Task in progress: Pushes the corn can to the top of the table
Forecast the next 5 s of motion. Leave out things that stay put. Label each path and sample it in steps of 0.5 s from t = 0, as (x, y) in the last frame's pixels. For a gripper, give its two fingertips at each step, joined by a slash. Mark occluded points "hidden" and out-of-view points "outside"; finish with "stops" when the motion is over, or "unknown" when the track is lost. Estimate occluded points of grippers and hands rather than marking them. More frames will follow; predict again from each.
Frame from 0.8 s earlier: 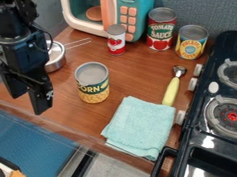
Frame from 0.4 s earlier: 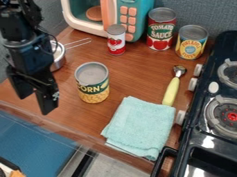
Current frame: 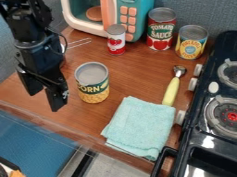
corn can: (92, 83) (92, 83) (92, 83) (92, 83) (92, 83) (94, 81) (100, 73) (107, 67) (118, 62) (129, 57) (136, 52)
black robot gripper: (32, 95)/(54, 111) (37, 102)/(58, 118) (39, 107)/(61, 120) (49, 109)/(72, 122) (61, 109)/(83, 122) (66, 101)/(89, 113) (73, 89)/(96, 98) (85, 83)/(107, 92) (96, 77)/(118, 86) (108, 71)/(129, 79) (116, 65)/(137, 73)

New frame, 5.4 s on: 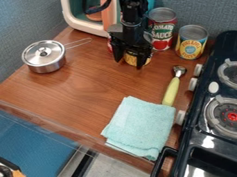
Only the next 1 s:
black robot gripper: (117, 62)/(139, 69) (112, 67)/(134, 75) (102, 57)/(126, 64)

